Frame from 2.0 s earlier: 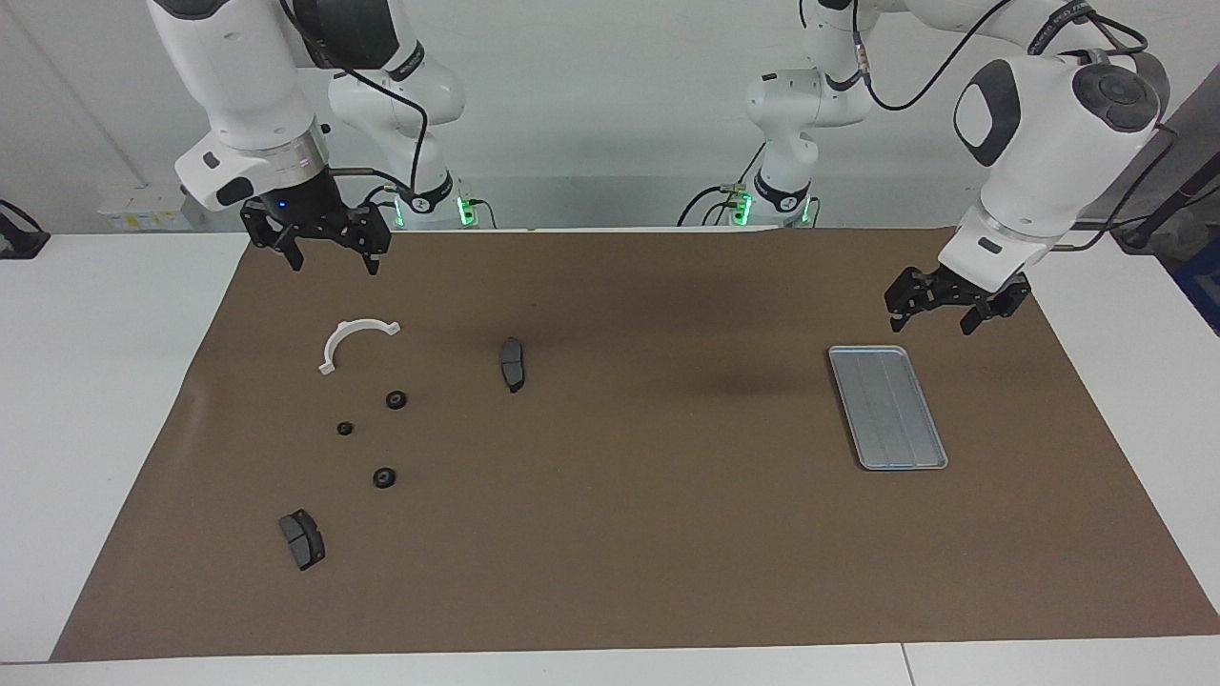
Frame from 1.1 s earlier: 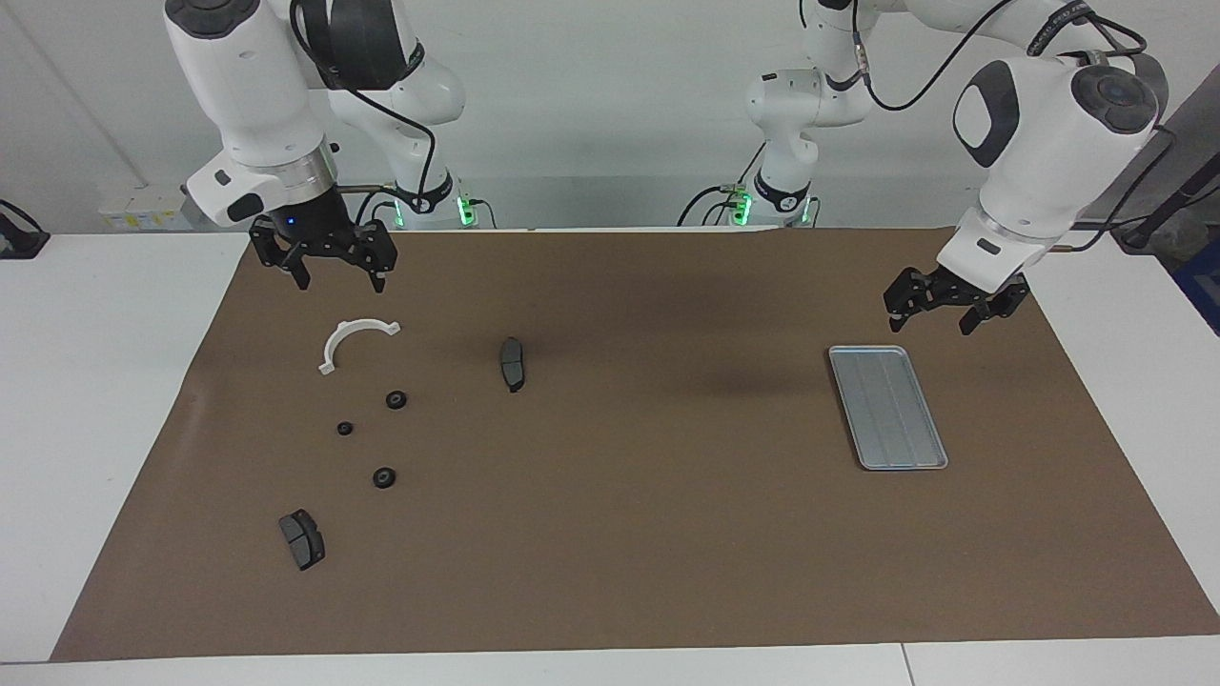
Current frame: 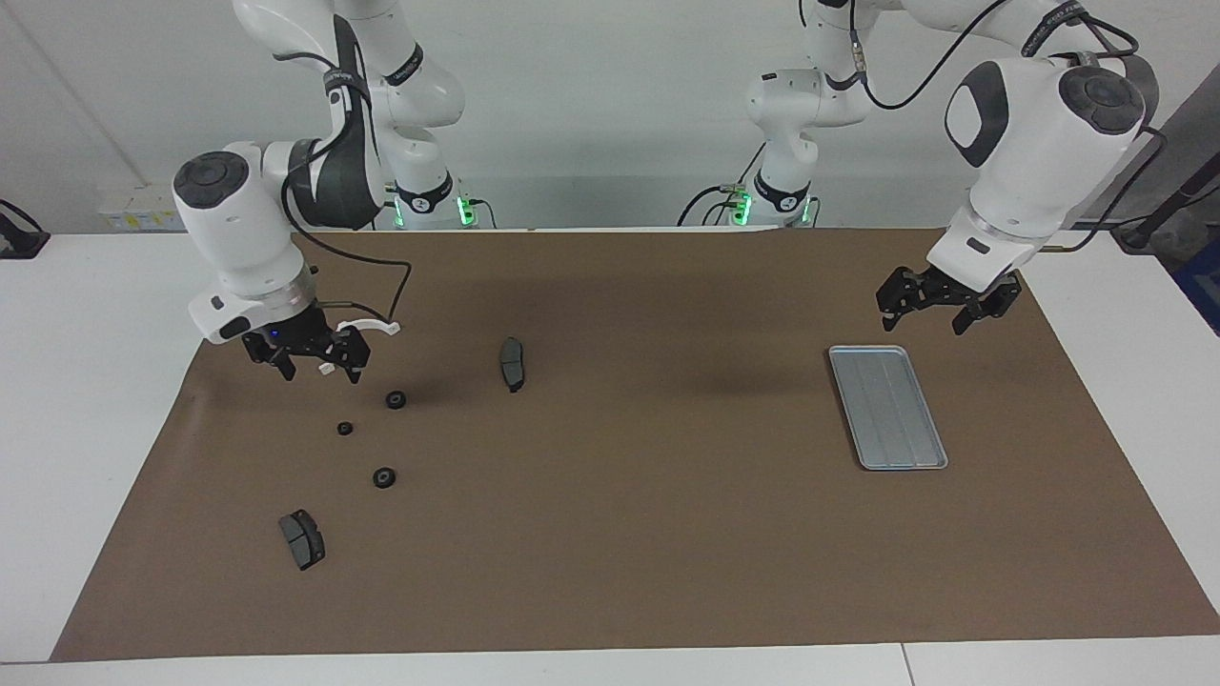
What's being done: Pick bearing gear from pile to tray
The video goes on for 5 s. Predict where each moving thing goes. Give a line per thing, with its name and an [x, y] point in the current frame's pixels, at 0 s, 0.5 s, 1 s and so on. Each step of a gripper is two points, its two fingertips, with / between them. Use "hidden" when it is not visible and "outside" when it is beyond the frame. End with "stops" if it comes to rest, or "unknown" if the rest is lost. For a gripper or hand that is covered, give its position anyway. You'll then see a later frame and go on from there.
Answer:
small black bearing gear: [345, 427] [345, 427] [345, 427] [345, 427] [345, 427] [374, 425] [490, 412] [599, 393] [640, 397] stops
robot's right gripper: [297, 393]/[356, 396] [308, 432]/[363, 434] [324, 435]/[368, 436] [335, 431]/[361, 431] [339, 431]/[353, 431] [413, 428]/[427, 429] [519, 406]/[532, 408] [603, 392]/[617, 394] [640, 398]/[653, 400] [629, 399]/[653, 404] [574, 411]/[625, 423]

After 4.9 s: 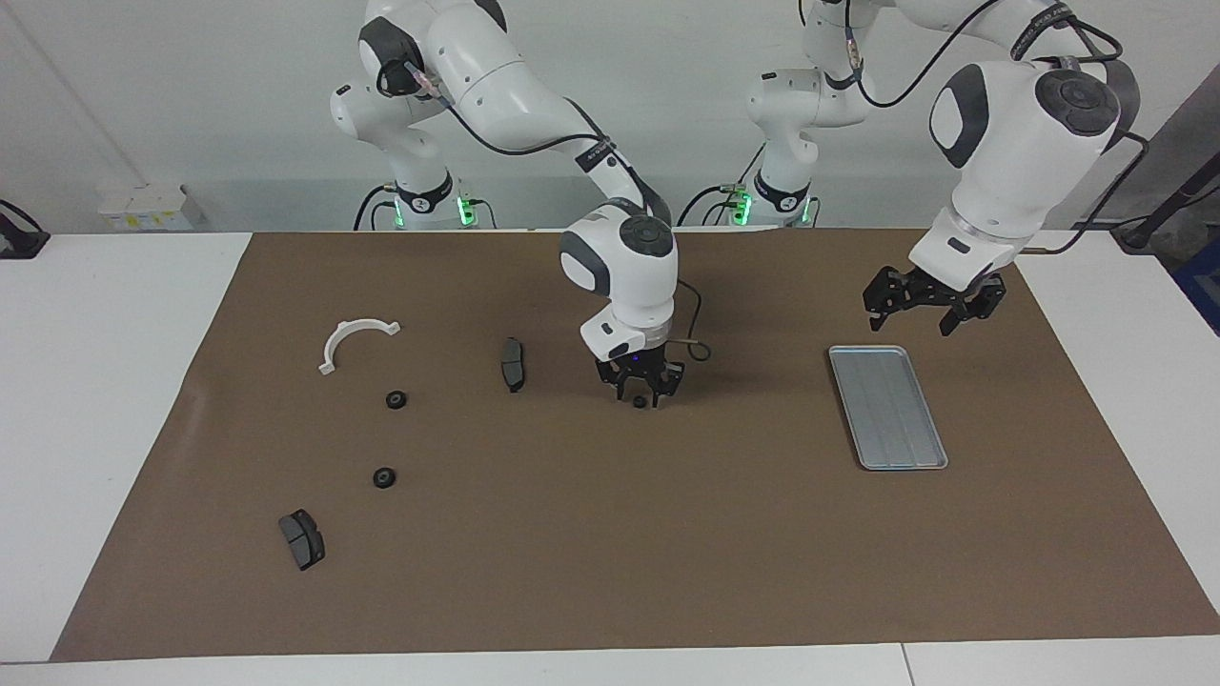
black bearing gear: [396, 400] [396, 400] [396, 400] [396, 400] [396, 400] [396, 400] [398, 400] [408, 402] [435, 398] [486, 398] [515, 395]
robot's left gripper: [882, 325]/[947, 328] [858, 347]/[921, 347] [731, 341]/[791, 342] [666, 364]/[721, 366] [627, 396]/[678, 399] [611, 396]/[662, 400] [611, 398]/[662, 401] [612, 401]/[663, 404] [610, 409]/[660, 411] [605, 416]/[657, 416] [615, 418]/[665, 418]
robot's right gripper: [593, 405]/[643, 418] [488, 413]/[542, 423] [400, 414]/[455, 417] [369, 416]/[421, 418] [368, 401]/[417, 403] [381, 404]/[411, 406] [386, 410]/[405, 411] [408, 407]/[429, 409] [451, 402]/[472, 405] [493, 402]/[514, 405] [508, 399]/[529, 401]

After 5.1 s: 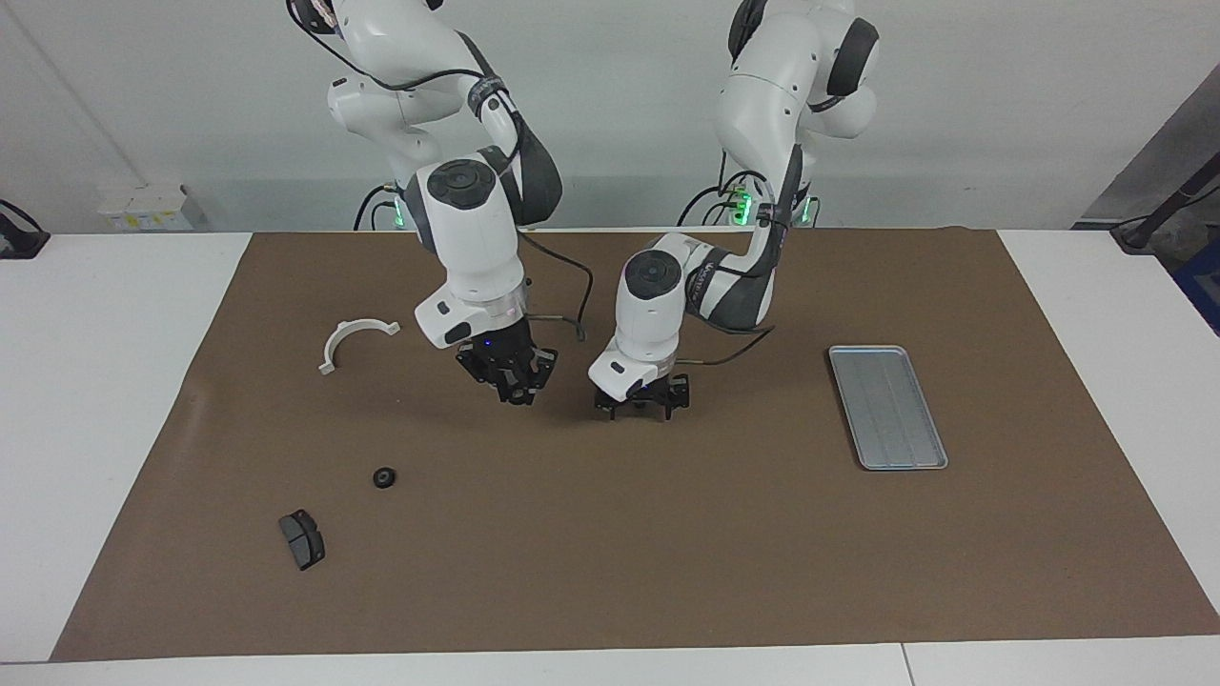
small black bearing gear: [639, 402] [639, 402] [639, 402] [640, 404] [655, 417] [871, 430] [898, 420] [907, 415] stops
black bearing gear: [518, 394] [526, 389] [528, 389] [530, 385] [530, 385] [582, 366] [625, 375] [648, 386] [654, 396] stops
robot's left gripper: [615, 417]/[665, 417] [619, 415]/[657, 414] [626, 409]/[654, 409] [636, 411]/[649, 410] [759, 448]/[772, 444] [908, 423]/[921, 421] [904, 415]/[923, 413] [847, 427]/[899, 422] [760, 438]/[808, 428] [694, 438]/[743, 432] [636, 415]/[676, 415]
robot's right gripper: [511, 398]/[532, 401] [516, 394]/[537, 396] [520, 391]/[541, 393] [521, 389]/[541, 392] [529, 386]/[551, 388] [591, 368]/[612, 370] [631, 383]/[650, 385] [650, 394]/[668, 397] [629, 394]/[674, 400] [552, 419]/[607, 427] [443, 408]/[502, 417]

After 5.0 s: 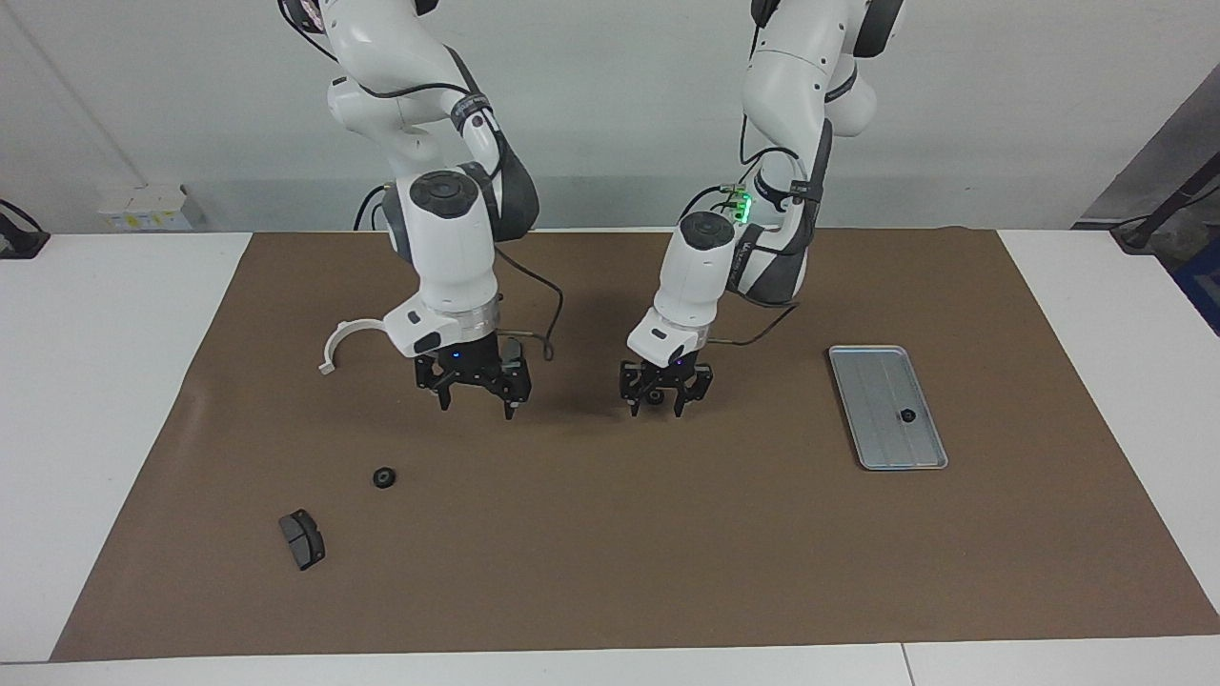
black bearing gear: [654, 396] [654, 396] [659, 396] [769, 428] [878, 423] [900, 425] [913, 450] stops
black bearing gear: [383, 478] [383, 478] [383, 478] [383, 478] [383, 478] [383, 478] [385, 478] [391, 476] [481, 446] [586, 407] [621, 399]
robot's left gripper: [637, 414]/[676, 415] [643, 408]/[674, 409] [654, 409]/[669, 410] [754, 440]/[770, 438] [895, 429]/[911, 428] [888, 418]/[928, 419] [884, 423]/[939, 424] [805, 433]/[858, 430] [786, 440]/[837, 435] stops
robot's right gripper: [439, 409]/[498, 417] [355, 420]/[417, 423] [331, 444]/[392, 446] [340, 468]/[398, 469] [353, 477]/[407, 478] [370, 480]/[401, 480] [373, 484]/[394, 484] [456, 455]/[477, 456] [565, 416]/[585, 418] [619, 394]/[639, 396] [627, 406]/[646, 408]

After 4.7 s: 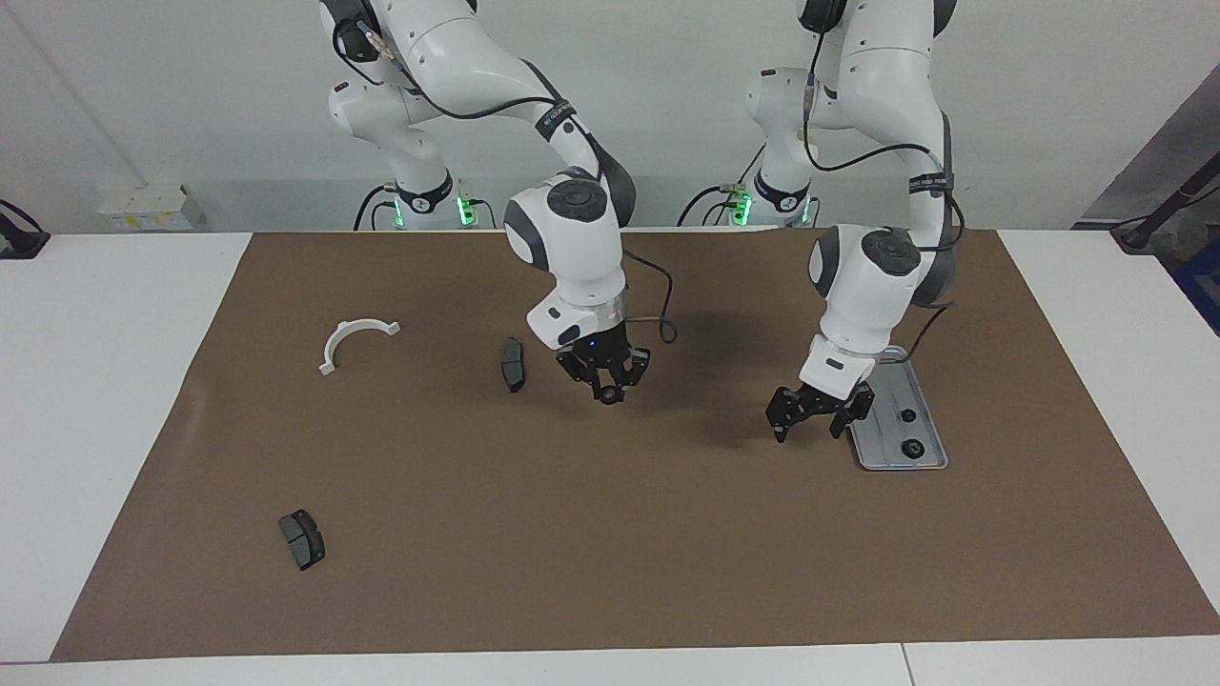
black bearing gear: [610, 394] [632, 403] [634, 407] [633, 410] [633, 410] [631, 409] [626, 408] [685, 434] [816, 431] [872, 402] [873, 398]
robot's left gripper: [782, 440]/[833, 436] [780, 440]/[830, 435] [713, 433]/[764, 429] [626, 415]/[677, 419] [604, 408]/[651, 414] [611, 407]/[640, 410] [615, 406]/[634, 408] [664, 430]/[683, 430] [817, 438]/[836, 436] [879, 397]/[898, 399] [866, 391]/[896, 395]
robot's right gripper: [625, 400]/[644, 402] [620, 405]/[650, 408] [563, 415]/[617, 422] [444, 393]/[504, 400] [362, 345]/[427, 349] [311, 312]/[379, 317] [312, 301]/[379, 306] [320, 296]/[385, 301] stops

